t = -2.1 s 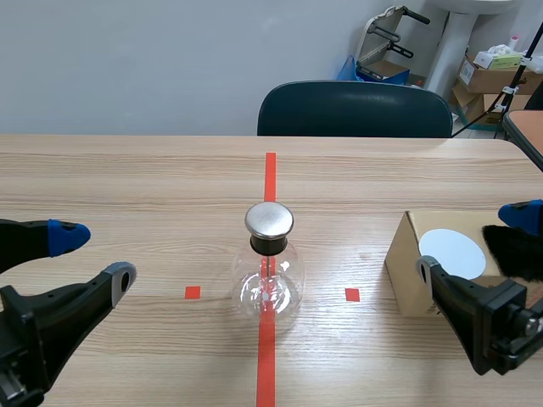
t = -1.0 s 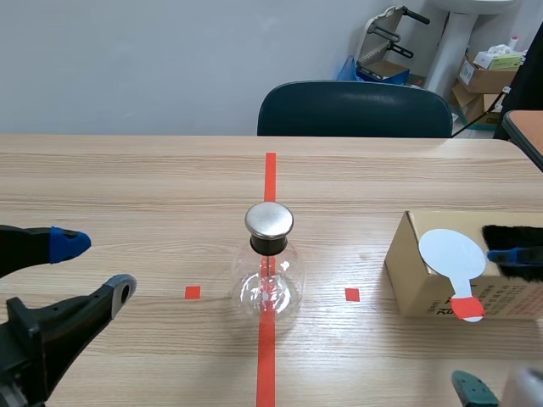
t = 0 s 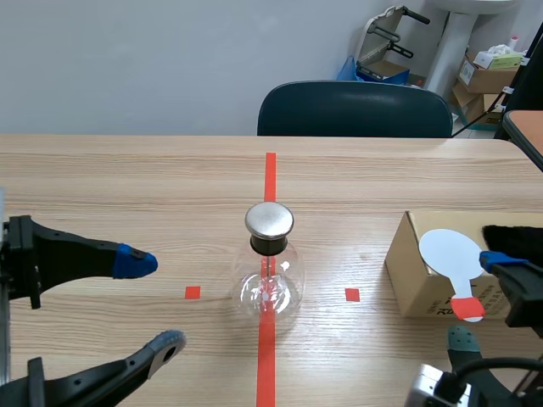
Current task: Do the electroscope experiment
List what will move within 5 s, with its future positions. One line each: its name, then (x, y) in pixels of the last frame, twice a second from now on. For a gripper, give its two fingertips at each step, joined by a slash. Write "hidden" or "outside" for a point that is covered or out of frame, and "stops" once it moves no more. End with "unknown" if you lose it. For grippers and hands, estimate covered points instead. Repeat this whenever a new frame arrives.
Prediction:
robot's left gripper: (156, 271)/(179, 329) (144, 305)/(158, 378) (144, 305)/(158, 378) (144, 305)/(158, 379) (143, 317)/(156, 391) (143, 315)/(157, 388) (143, 315)/(157, 388) (143, 315)/(157, 388) (143, 315)/(157, 388) (143, 292)/(158, 366) (143, 293)/(158, 367)
robot's right gripper: (456, 334)/(489, 268) (457, 324)/(490, 261) (469, 289)/(473, 281) (470, 287)/(470, 286) stops

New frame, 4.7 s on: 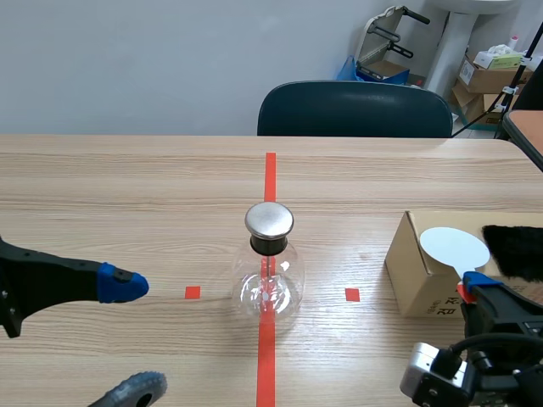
white plastic paddle with red tape: (456, 258) (456, 258) (456, 258) (449, 206) (415, 161) (387, 174) (380, 194) stops
robot's left gripper: (143, 293)/(158, 367) (143, 293)/(158, 367) (144, 293)/(158, 368) (142, 291)/(155, 337) (158, 313)/(158, 313) (181, 305)/(181, 305) (198, 291)/(198, 291) (207, 293)/(207, 293) stops
robot's right gripper: (469, 287)/(470, 286) (469, 287)/(470, 286) (469, 287)/(470, 286) (471, 242)/(472, 241) (413, 187)/(414, 186) (393, 215)/(393, 215) (383, 224)/(383, 223) stops

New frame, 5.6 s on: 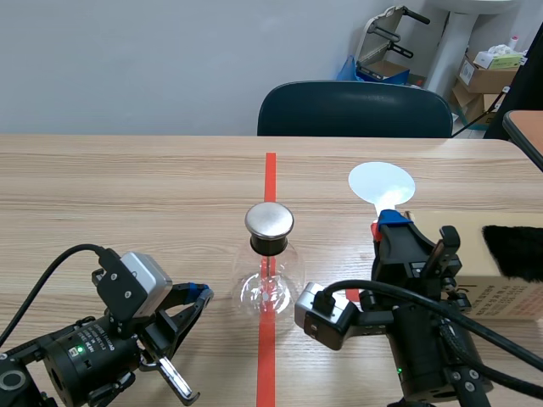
white plastic paddle with red tape: (382, 194) (382, 194) (382, 194) (372, 195) (305, 212) (267, 223) (270, 221) (322, 216) (361, 213) (353, 215) (303, 225)
robot's right gripper: (385, 224)/(385, 223) (385, 224)/(385, 223) (385, 224)/(385, 223) (376, 225)/(376, 224) (319, 239)/(319, 239) (284, 258)/(284, 257) (286, 256)/(286, 256) (329, 243)/(329, 242) (378, 241)/(378, 241) (373, 242)/(373, 241) (311, 257)/(312, 256)

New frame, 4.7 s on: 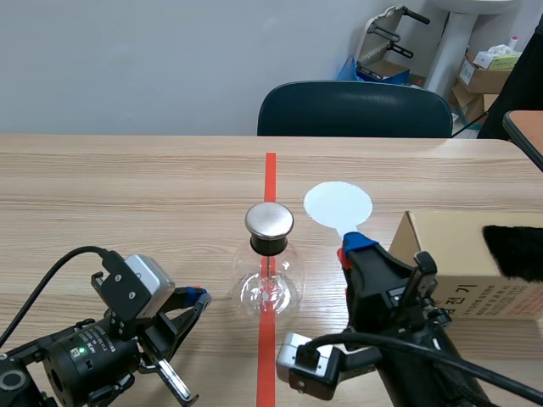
white plastic paddle with red tape: (339, 217) (278, 231) (274, 232) (298, 224) (363, 209) (402, 203) (408, 203) (408, 203) (408, 203) (406, 205) (464, 190)
robot's left gripper: (207, 296)/(207, 296) (207, 296)/(207, 296) (207, 296)/(207, 296) (207, 296)/(207, 296) (207, 296)/(207, 296) (207, 296)/(207, 296) (207, 296)/(207, 296) (207, 296)/(207, 296) (207, 296)/(207, 296) (208, 295)/(208, 295) (188, 262)/(193, 266)
robot's right gripper: (348, 248)/(348, 247) (298, 264)/(298, 263) (294, 266)/(294, 265) (306, 259)/(306, 259) (374, 236)/(374, 236) (409, 233)/(410, 232) (410, 233)/(410, 232) (410, 233)/(410, 232) (410, 233)/(410, 232) (409, 233)/(410, 232) (466, 221)/(467, 220)

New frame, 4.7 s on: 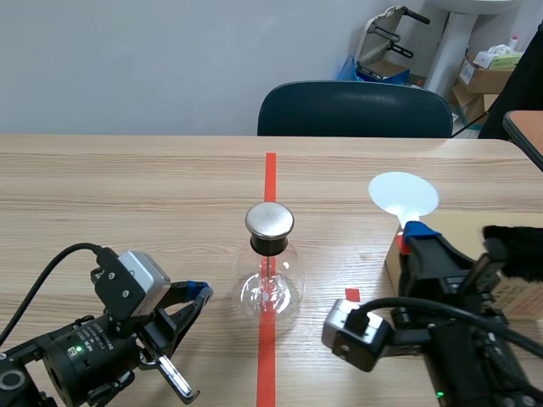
white plastic paddle with red tape: (404, 206) (504, 179) (526, 216) (541, 252) (540, 280) (524, 284) (511, 287) (510, 287) (523, 283) (541, 277) (541, 276)
robot's left gripper: (209, 290)/(209, 290) (175, 251)/(192, 272) (139, 289)/(149, 325) (116, 347)/(119, 396) (124, 365)/outside (127, 369)/outside stops
robot's right gripper: (407, 235)/(408, 234) (516, 213)/(517, 212) outside outside outside outside outside outside outside outside outside

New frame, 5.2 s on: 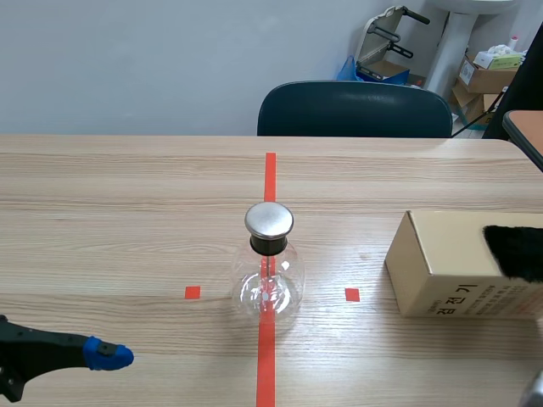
white plastic paddle with red tape: (541, 276) (541, 277) (532, 281) (500, 289) (503, 289) (512, 286) (528, 282) (540, 279) stops
robot's right gripper: outside outside outside outside outside outside outside (530, 330)/(531, 329) (527, 331)/(527, 330) outside outside

